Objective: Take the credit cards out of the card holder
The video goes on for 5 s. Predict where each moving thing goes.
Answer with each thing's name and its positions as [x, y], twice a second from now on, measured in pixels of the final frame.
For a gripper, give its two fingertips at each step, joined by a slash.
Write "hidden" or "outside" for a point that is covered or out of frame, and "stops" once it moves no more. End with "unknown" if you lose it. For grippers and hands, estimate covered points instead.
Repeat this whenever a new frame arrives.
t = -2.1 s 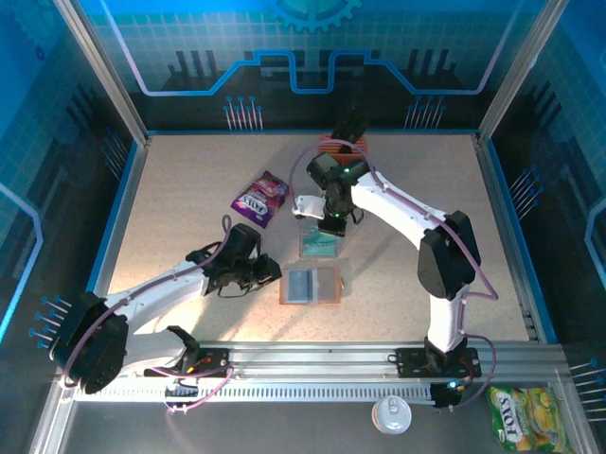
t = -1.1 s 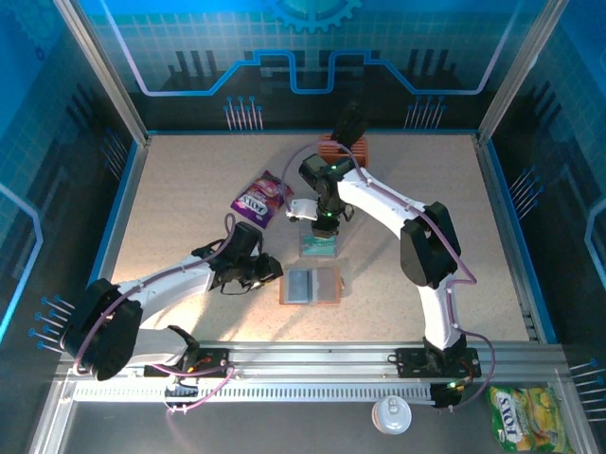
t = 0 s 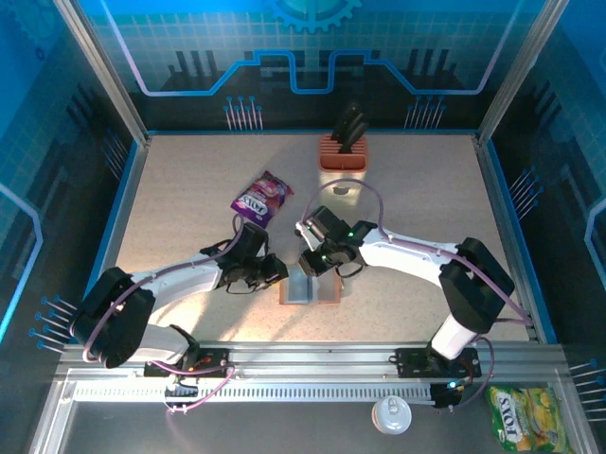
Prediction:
robot's left gripper: [282, 279]/[286, 276] [284, 283]/[286, 282] [282, 288]/[283, 287] [281, 289]/[282, 289] [281, 289]/[282, 289] [281, 289]/[282, 289] [280, 289]/[280, 289] [280, 289]/[280, 289] [278, 290]/[279, 289] [279, 284]/[280, 284] [288, 280]/[294, 277]
robot's right gripper: [306, 266]/[312, 263] [304, 272]/[309, 271] [296, 280]/[302, 280] [294, 283]/[303, 283] [296, 284]/[305, 284] [300, 283]/[310, 283] [304, 285]/[313, 286] [292, 283]/[299, 284] [297, 287]/[305, 288] [301, 287]/[309, 288] [306, 287]/[311, 288]

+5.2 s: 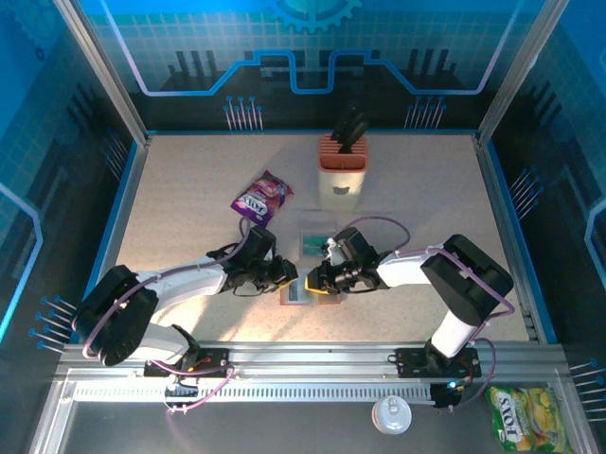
robot's left gripper: [290, 281]/[296, 277] [291, 285]/[297, 281] [297, 282]/[303, 278] [299, 280]/[304, 277] [311, 275]/[315, 272] [326, 275]/[332, 272] [330, 274]/[335, 271] [318, 279]/[324, 276] [299, 275]/[304, 271] [290, 280]/[293, 278] [287, 284]/[288, 284]
robot's right gripper: [307, 286]/[311, 288] [305, 286]/[309, 287] [305, 286]/[308, 287] [309, 280]/[313, 282] [325, 268]/[331, 270] [333, 268]/[340, 270] [337, 273]/[343, 275] [328, 280]/[335, 282] [311, 282]/[318, 283] [305, 284]/[312, 285] [301, 282]/[308, 284]

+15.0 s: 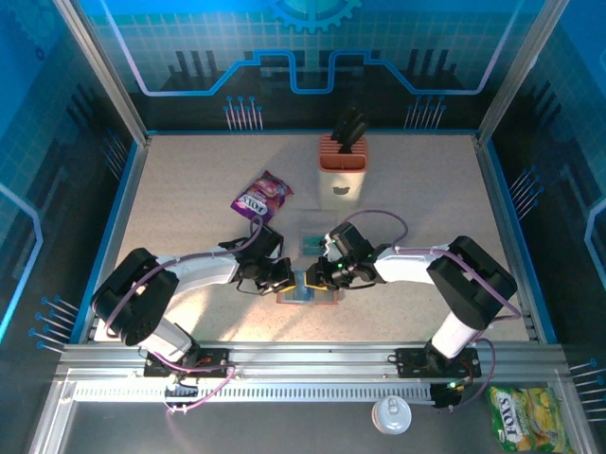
blue credit card: [303, 286] [303, 286] [303, 286] [303, 286] [302, 286] [302, 286] [303, 286] [303, 285] [306, 283] [312, 281] [322, 268]
robot's left gripper: [293, 286]/[293, 286] [290, 286]/[293, 285] [288, 284]/[288, 284] [287, 286]/[288, 286] [286, 286]/[287, 286] [287, 285]/[288, 285] [290, 285]/[290, 285] [291, 285]/[292, 285] [291, 285]/[292, 285] [289, 286]/[291, 285] [279, 270]/[286, 267]
robot's right gripper: [306, 283]/[311, 285] [309, 285]/[315, 287] [306, 281]/[313, 283] [303, 283]/[310, 284] [301, 282]/[308, 284] [303, 281]/[310, 282] [306, 284]/[313, 285] [305, 284]/[311, 285] [310, 282]/[312, 283] [316, 281]/[316, 281] [327, 271]/[328, 271]

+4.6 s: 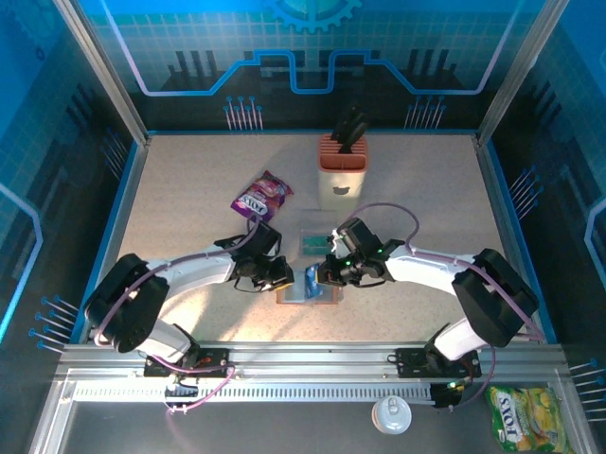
blue credit card: [313, 281] [325, 264] [327, 242] [323, 229] [320, 225] [319, 229] [319, 232] [318, 231] [319, 232] [319, 235] hidden
robot's left gripper: [288, 283]/[291, 282] [272, 265]/[282, 261] [258, 260]/[272, 254] [253, 261]/[267, 254] [252, 263]/[266, 256] [248, 267]/[262, 260] [248, 268]/[261, 260] [249, 266]/[262, 258] [249, 267]/[262, 259] [253, 267]/[266, 258] [261, 272]/[272, 263]
robot's right gripper: [318, 280]/[319, 280] [329, 262]/[330, 261] [334, 239]/[334, 239] [328, 229]/[329, 228] [319, 219]/[319, 219] [322, 231]/[322, 231] [323, 234]/[323, 229] [324, 218]/[324, 216] [323, 225]/[323, 224] [323, 228]/[323, 227] [315, 241]/[317, 239]

